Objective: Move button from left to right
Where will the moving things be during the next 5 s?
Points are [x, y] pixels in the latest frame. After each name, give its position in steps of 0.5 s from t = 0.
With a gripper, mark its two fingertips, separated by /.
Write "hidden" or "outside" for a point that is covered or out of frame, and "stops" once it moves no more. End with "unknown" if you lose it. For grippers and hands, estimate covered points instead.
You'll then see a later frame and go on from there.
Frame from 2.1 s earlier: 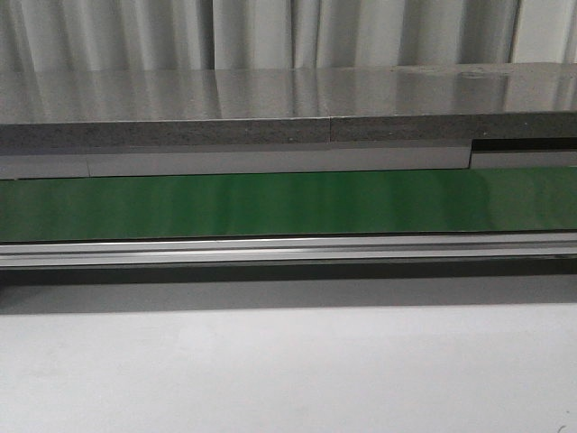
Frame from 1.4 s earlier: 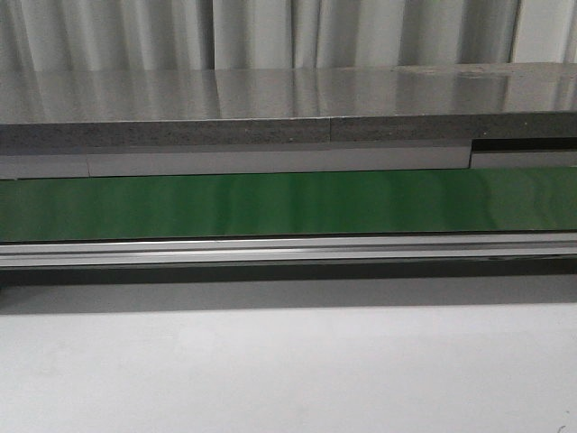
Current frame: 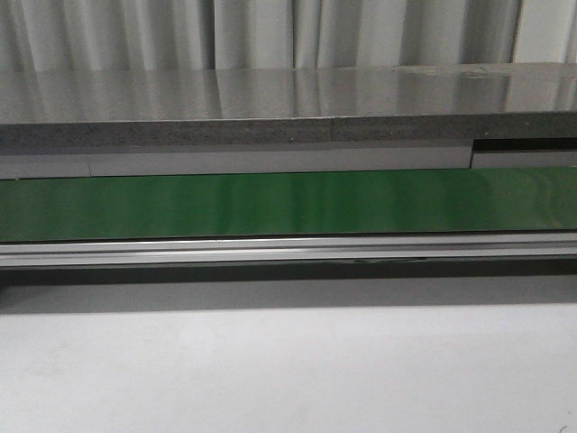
black push button with yellow cap: hidden hidden hidden hidden hidden hidden [19, 198] [53, 198] [98, 197] [144, 196] [189, 195]

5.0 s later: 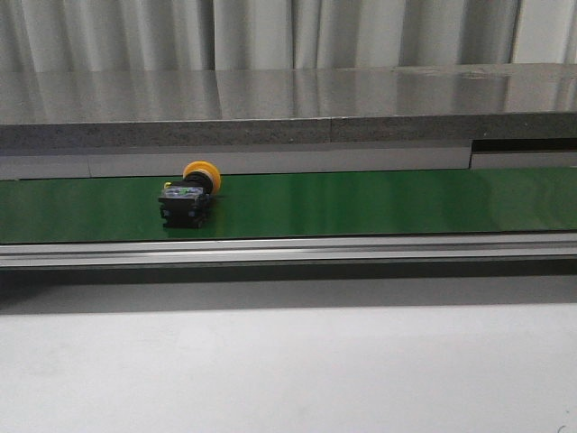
black push button with yellow cap: [189, 195] [232, 194] [274, 192] [318, 192] [363, 190] [408, 189] [453, 188] [499, 187] [520, 186] [536, 134] hidden
robot's right gripper: outside outside outside outside outside [557, 47]/outside [491, 131]/[562, 137] [481, 160]/[549, 163] [490, 195]/[528, 196] [498, 157]/[535, 156] outside

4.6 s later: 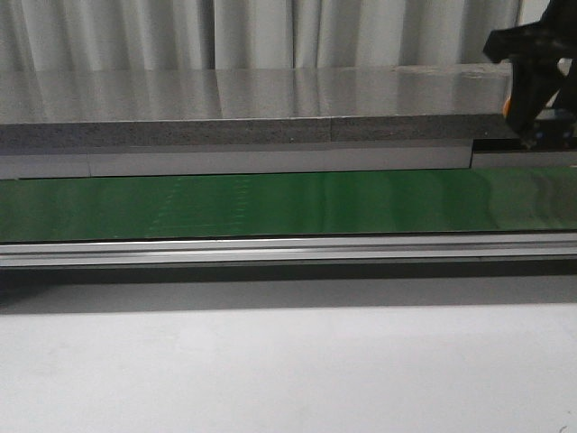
robot's right gripper: [510, 125]/[547, 123] outside outside outside outside outside outside outside outside outside outside

